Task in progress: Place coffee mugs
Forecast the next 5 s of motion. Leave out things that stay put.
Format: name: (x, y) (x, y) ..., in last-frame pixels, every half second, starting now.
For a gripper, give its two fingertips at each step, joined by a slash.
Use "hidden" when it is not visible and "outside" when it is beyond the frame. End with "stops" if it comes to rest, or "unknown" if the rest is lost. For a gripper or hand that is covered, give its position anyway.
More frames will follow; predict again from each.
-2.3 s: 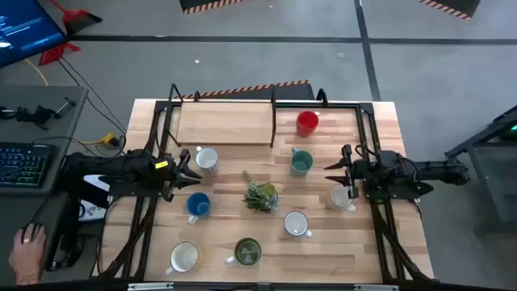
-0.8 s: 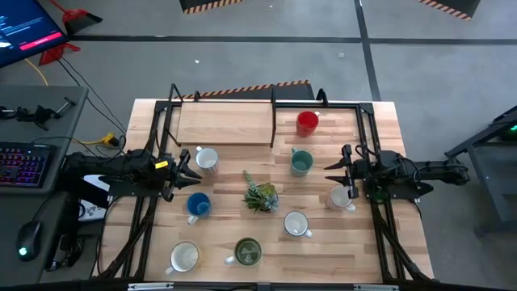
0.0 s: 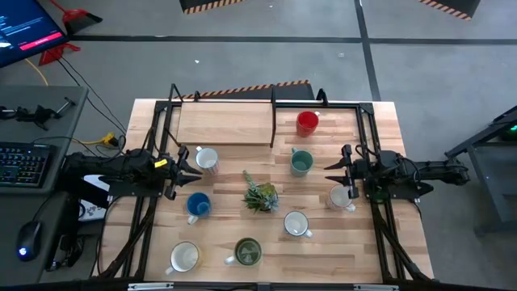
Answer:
robot's left gripper: (202, 175)/(201, 178) (202, 174)/(202, 177) (202, 173)/(201, 176) (198, 165)/(197, 168) (185, 154)/(184, 157) (179, 144)/(178, 147) (178, 143)/(177, 146) (179, 143)/(178, 147) (180, 143)/(179, 147) (180, 144)/(179, 147) (185, 148)/(184, 151)
robot's right gripper: (325, 177)/(324, 170) (325, 176)/(324, 170) (325, 175)/(324, 168) (327, 169)/(326, 163) (344, 155)/(343, 148) (351, 146)/(350, 139) (350, 149)/(349, 142) (349, 147)/(348, 139) (332, 143)/(333, 136) (326, 127)/(329, 121) (318, 122)/(322, 117)

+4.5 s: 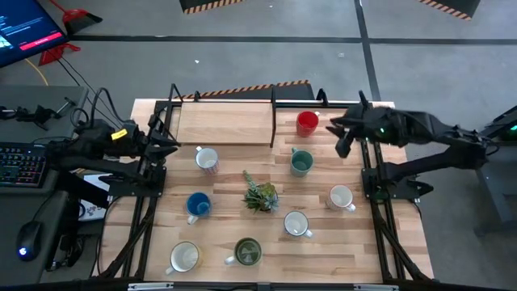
red mug: (307, 124) (307, 124) (307, 124) (307, 124) (307, 124) (307, 124) (307, 124) (307, 124) (296, 103) (284, 83) (267, 98)
robot's right gripper: (326, 127)/(329, 121) (318, 122)/(322, 117) (304, 125)/(307, 120) (307, 127)/(310, 122) (305, 129)/(307, 125) (301, 132)/(303, 128) (301, 134)/(303, 129) (303, 131)/(303, 131) (301, 107)/(301, 107) (284, 83)/(284, 83) (260, 108)/(260, 108)

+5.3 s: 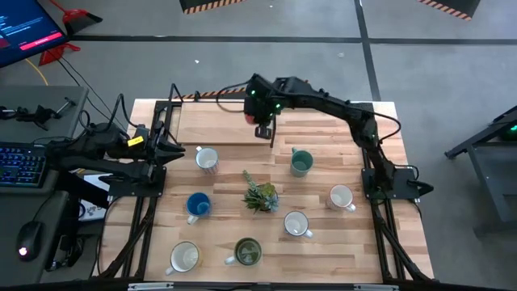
red mug: (255, 112) (254, 125) stops
robot's right gripper: (254, 123)/(254, 123) (253, 135)/(253, 135) (252, 136)/(252, 136) (253, 137)/(253, 137) (253, 139)/(253, 139) (253, 138)/(254, 136) (253, 136)/(253, 132) (254, 132)/(255, 127) (281, 130)/(281, 125) (329, 138)/(330, 133) (341, 173)/(342, 168)

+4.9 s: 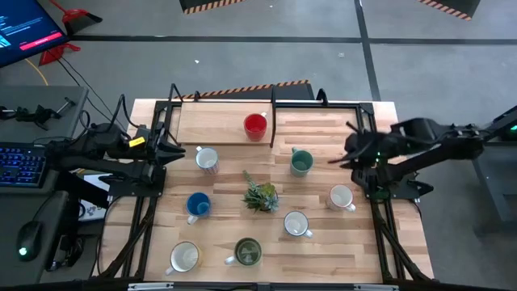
robot's left gripper: (186, 151)/(186, 154) (187, 151)/(186, 154) (189, 143)/(189, 145) (202, 131)/(202, 134) (205, 138)/(206, 141) (205, 138)/(208, 144) (203, 144)/(207, 152) (209, 145)/(213, 154) stops
robot's right gripper: (340, 167)/(341, 162) (334, 181)/(335, 176) (318, 182)/(319, 177) stops

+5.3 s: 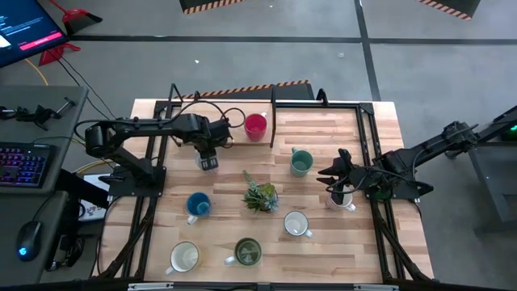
white patterned mug: (208, 160) (212, 162) (205, 147) (198, 139) (191, 130) (189, 128) (187, 127) (187, 127) (187, 127) (187, 127) hidden
robot's left gripper: (210, 150)/(210, 153) (210, 154)/(210, 154) (202, 138)/(202, 138) (189, 125)/(189, 125) (183, 123)/(183, 123) (182, 122)/(182, 122) (179, 120)/(182, 121) (178, 120)/(184, 122) (176, 115)/(181, 118) (197, 108)/(201, 112) (215, 144)/(216, 150)

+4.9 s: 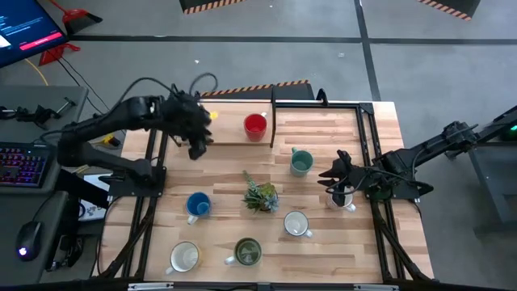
teal mug: (301, 162) (301, 162) (301, 162) (301, 162) (301, 162) (301, 162) (301, 162) (301, 162) (297, 154) (278, 122) (258, 91)
robot's left gripper: (212, 136)/(214, 142) (221, 172)/(221, 179) (214, 182)/(214, 189) (217, 183)/(217, 189) stops
robot's right gripper: (318, 181)/(319, 177) (309, 183)/(310, 178) (302, 170)/(303, 165) (314, 143)/(316, 139) (311, 151)/(314, 146) (303, 156)/(308, 149) (302, 155)/(308, 148) (300, 160)/(304, 155) (301, 157)/(302, 157) (287, 131)/(287, 131) (266, 85)/(267, 85)

